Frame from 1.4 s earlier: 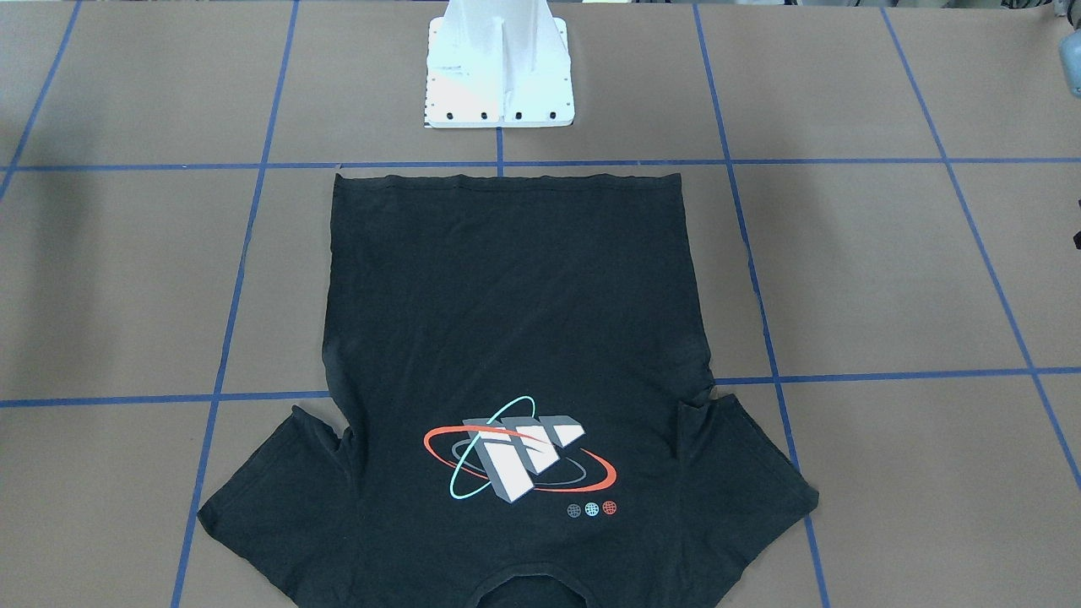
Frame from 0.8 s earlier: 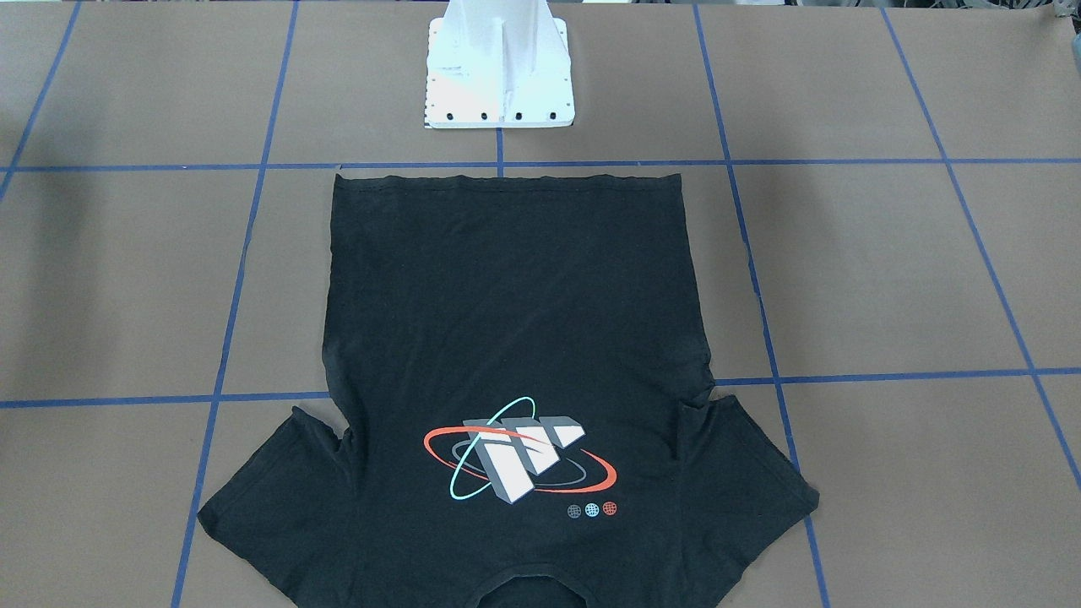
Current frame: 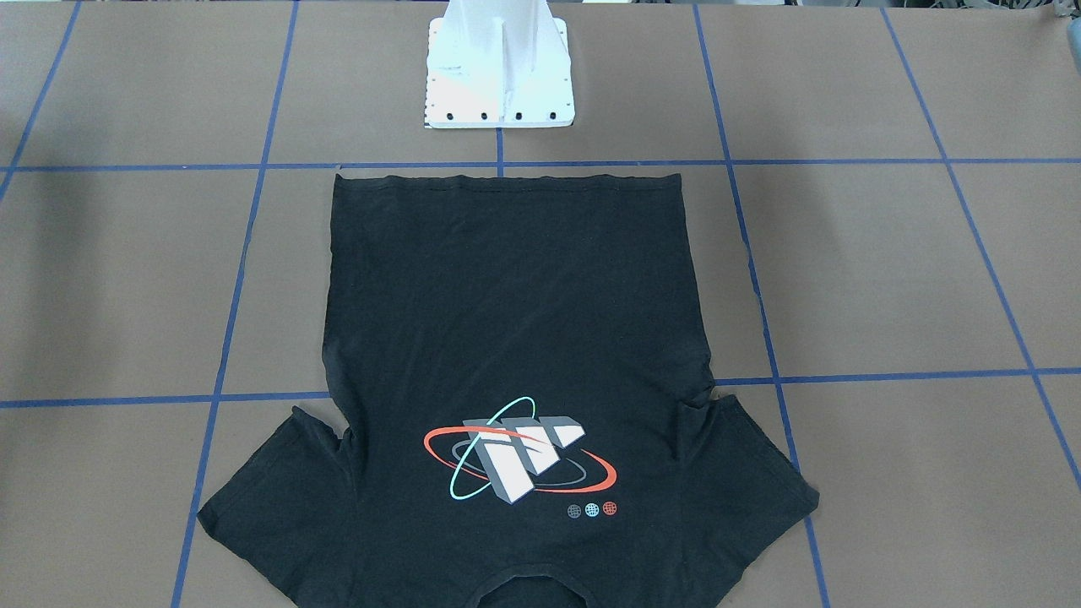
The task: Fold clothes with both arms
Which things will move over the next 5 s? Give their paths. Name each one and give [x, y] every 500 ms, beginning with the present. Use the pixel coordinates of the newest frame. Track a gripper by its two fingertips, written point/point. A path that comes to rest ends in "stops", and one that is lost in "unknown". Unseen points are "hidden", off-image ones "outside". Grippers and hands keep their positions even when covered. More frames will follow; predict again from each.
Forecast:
robot's left gripper: outside outside/[1073, 224] outside/[1072, 223] outside/[1072, 223] outside/[1072, 222] outside/[1072, 221] outside/[1071, 220] outside/[1070, 220] outside/[1071, 221] outside/[1048, 238] [993, 325]/[923, 298]
robot's right gripper: outside [20, 346]/outside [160, 462]/[92, 464] [234, 502]/[174, 498] [237, 521]/[186, 518] [222, 524]/[196, 523] [224, 523]/[224, 523] [351, 509]/[351, 509] [411, 504]/[411, 504] [439, 493]/[412, 492] [402, 397]/[335, 400]

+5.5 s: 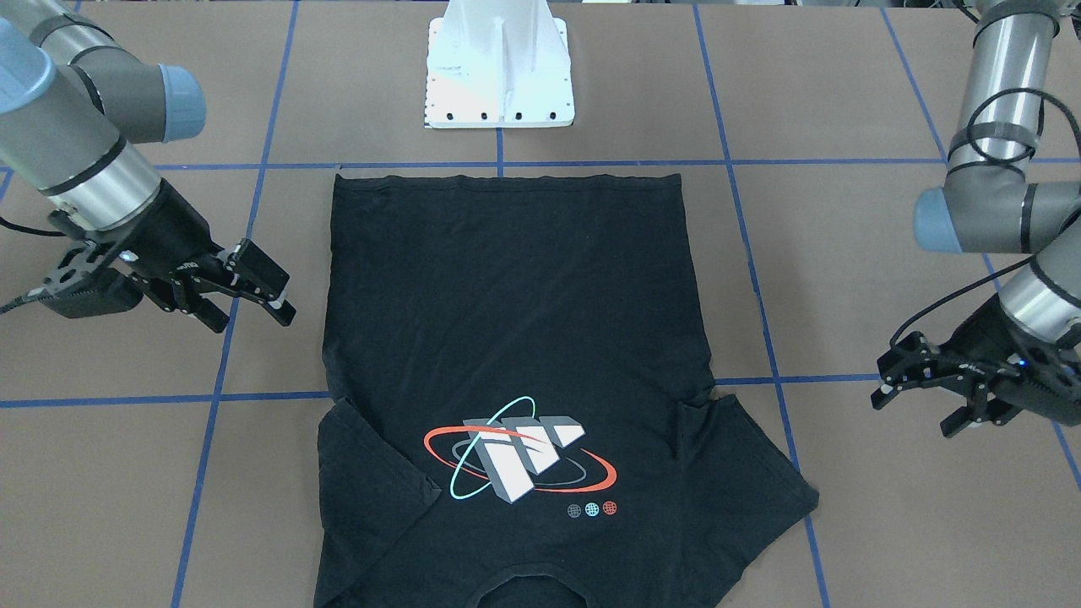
robot's left gripper: [943, 425]/[877, 399] [897, 474]/[842, 451] [846, 477]/[799, 459] [837, 491]/[800, 479] [834, 506]/[798, 496] [822, 504]/[791, 496] [814, 503]/[809, 502] [797, 492]/[796, 492] [681, 466]/[680, 466] [660, 483]/[659, 483] [656, 476]/[628, 472]
robot's right gripper: [293, 323]/[232, 330] [262, 292]/[202, 301] [256, 297]/[196, 305] [259, 306]/[198, 313] [272, 310]/[211, 315] [277, 310]/[216, 316] stops

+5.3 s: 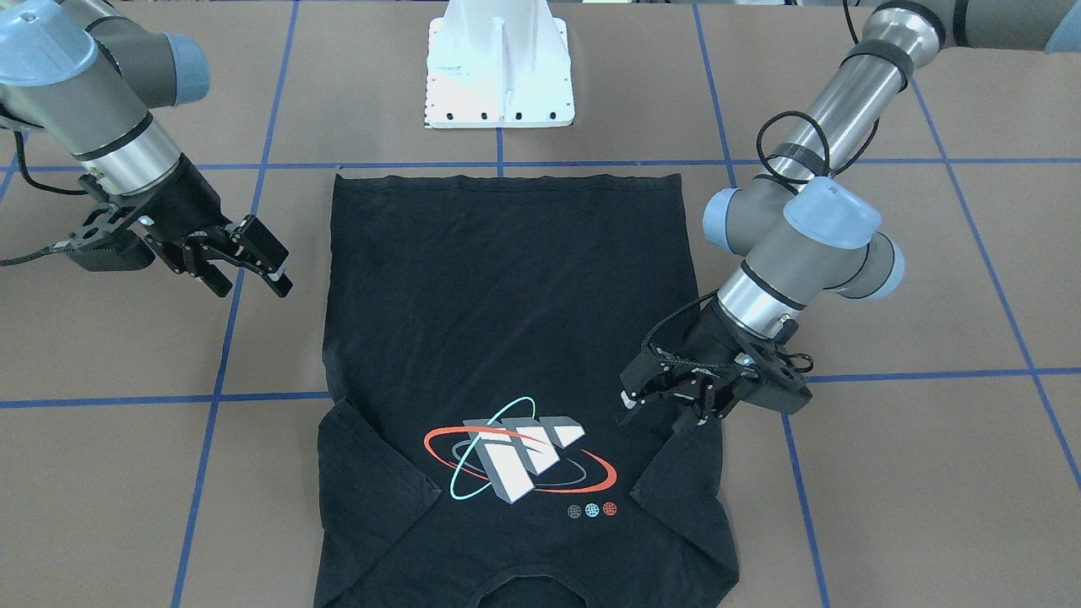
black printed T-shirt: [519, 409] [519, 409] [519, 409] [519, 409] [519, 409] [519, 409] [519, 409] [513, 404] [506, 398] [500, 392] [498, 390]
robot's left gripper: [673, 438]/[620, 425] [683, 383]/[635, 368] [694, 354]/[649, 337] [696, 354]/[651, 337] [698, 357]/[653, 341] [700, 358]/[655, 342] [699, 358]/[654, 342] [698, 352]/[652, 336] [711, 263]/[663, 252] [710, 199]/[661, 193] [693, 170]/[650, 172]
robot's right gripper: [286, 294]/[230, 295] [316, 227]/[273, 215] [353, 186]/[318, 171] [356, 183]/[326, 170] [352, 187]/[324, 175] [351, 187]/[330, 178] [345, 185]/[336, 181] [341, 175]/[340, 175] [322, 162]/[322, 162] [314, 149]/[314, 149] [315, 142]/[314, 142]

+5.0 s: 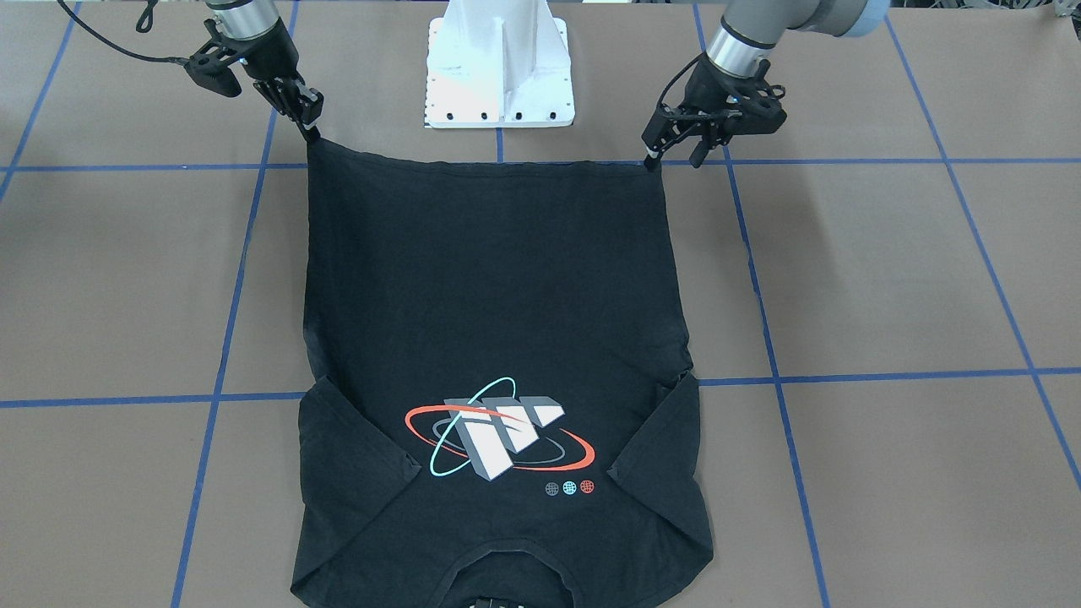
black printed T-shirt: [498, 390] [495, 387] [492, 384] [492, 383] [492, 383] [491, 382] [488, 374] [486, 367] [486, 371] [488, 381] [489, 390]
robot's left gripper: [689, 168]/[648, 171] [676, 161]/[639, 167] [670, 159]/[636, 164] [665, 159]/[636, 164] [662, 162]/[642, 166] [656, 165]/[647, 167] [649, 161]/[648, 161] [655, 130]/[654, 130] [654, 98]/[653, 98] [652, 100]/[651, 100] [681, 171]/[680, 171]
robot's right gripper: [315, 142]/[314, 141] [318, 134]/[317, 134] [318, 134]/[317, 134] [315, 136]/[315, 136] [314, 137]/[314, 137] [312, 138]/[312, 137] [311, 138]/[311, 138] [296, 125]/[295, 125] [293, 115]/[292, 115] [283, 126]/[283, 125] [290, 175]/[290, 174]

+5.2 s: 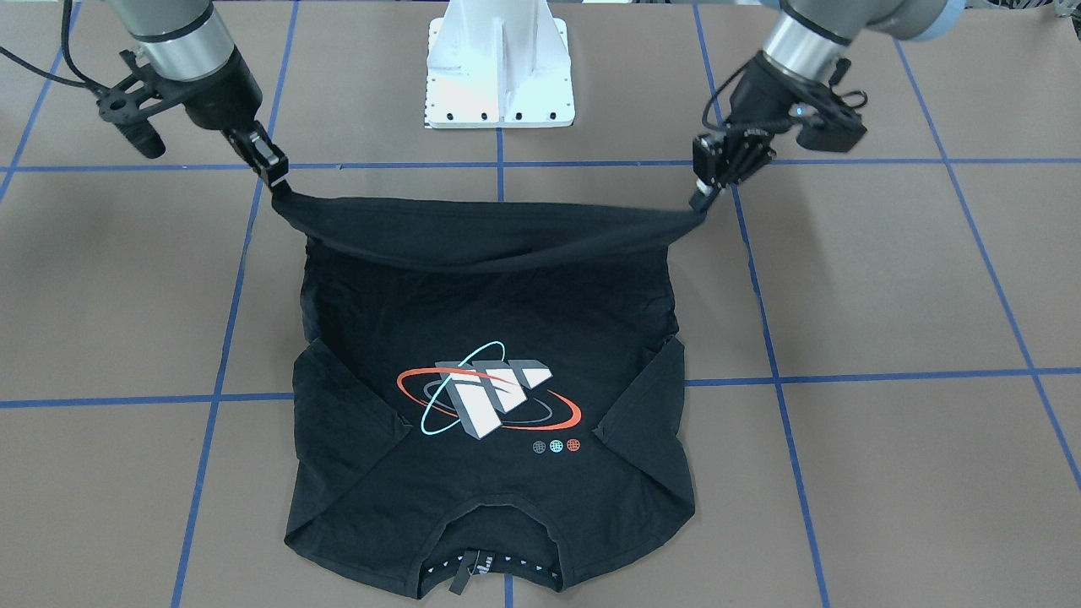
black printed T-shirt: [490, 393] [490, 412] [490, 430] [490, 441] [491, 444] stops
robot's left gripper: [697, 214]/[696, 214] [712, 311]/[711, 311] [724, 377]/[723, 377] [728, 426]/[727, 427] [728, 459]/[728, 460] [733, 472]/[732, 473] [735, 474]/[733, 475] [733, 476]/[729, 479] stops
robot's right gripper: [282, 197]/[282, 196] [249, 274]/[248, 274] [233, 358]/[232, 357] [242, 448]/[242, 448] [252, 478]/[252, 478] [257, 483]/[256, 482] [245, 499]/[245, 499] [238, 507]/[238, 506] [253, 519]/[237, 497] [300, 452]/[264, 412] [315, 342]/[284, 313]

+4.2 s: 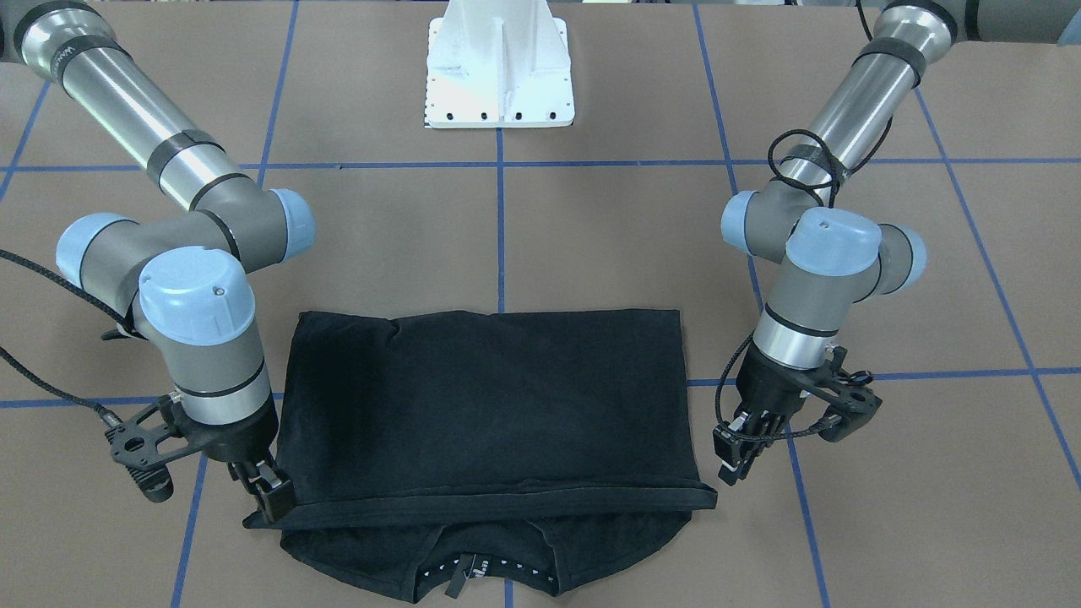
black printed T-shirt: [485, 448] [485, 448] [485, 448] [485, 448] [485, 448] [485, 448] [465, 426] [445, 404] [433, 367] [423, 325] [414, 283]
robot's left gripper: [735, 476]/[727, 481] [733, 472]/[723, 477] [732, 469]/[722, 475] [731, 468]/[721, 473] [731, 468]/[721, 473] [730, 467]/[720, 472] [728, 466]/[716, 471] [725, 465]/[714, 471] [694, 441]/[682, 445] [663, 404]/[651, 407] [658, 352]/[643, 354]
robot's right gripper: [272, 515]/[243, 479] [307, 398]/[274, 362] [322, 329]/[290, 302] [317, 330]/[287, 304] [323, 334]/[296, 310] [319, 335]/[303, 320] [308, 321]/[307, 320] [284, 272]/[283, 271] [319, 163]/[318, 163] [356, 71]/[352, 70] [365, 78]/[336, 67]

